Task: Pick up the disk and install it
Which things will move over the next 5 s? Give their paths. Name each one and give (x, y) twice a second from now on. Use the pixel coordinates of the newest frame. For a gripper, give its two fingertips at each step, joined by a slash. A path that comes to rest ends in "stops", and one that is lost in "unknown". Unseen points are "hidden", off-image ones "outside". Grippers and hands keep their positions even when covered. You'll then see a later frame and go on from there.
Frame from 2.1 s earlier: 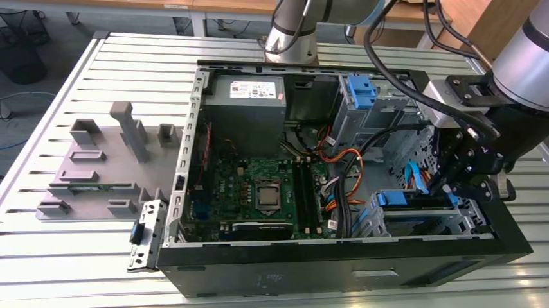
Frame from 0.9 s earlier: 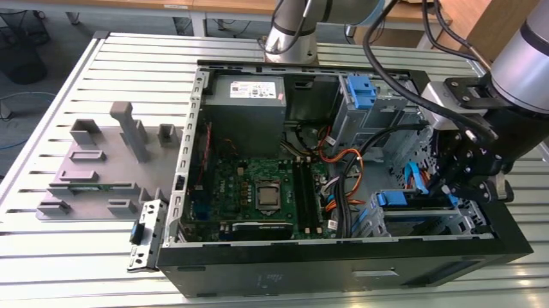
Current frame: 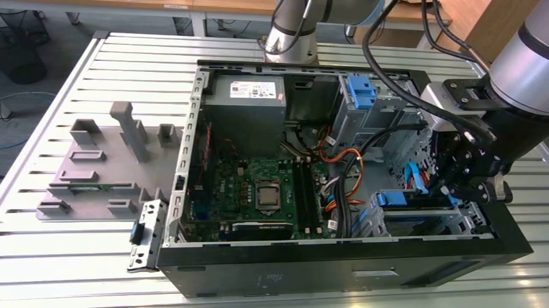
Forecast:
gripper: (436, 188)/(438, 193) (435, 189)/(438, 193) (435, 189)/(437, 193) (433, 185)/(440, 198) (434, 184)/(440, 197) (437, 181)/(443, 194) (440, 178)/(447, 191) stops

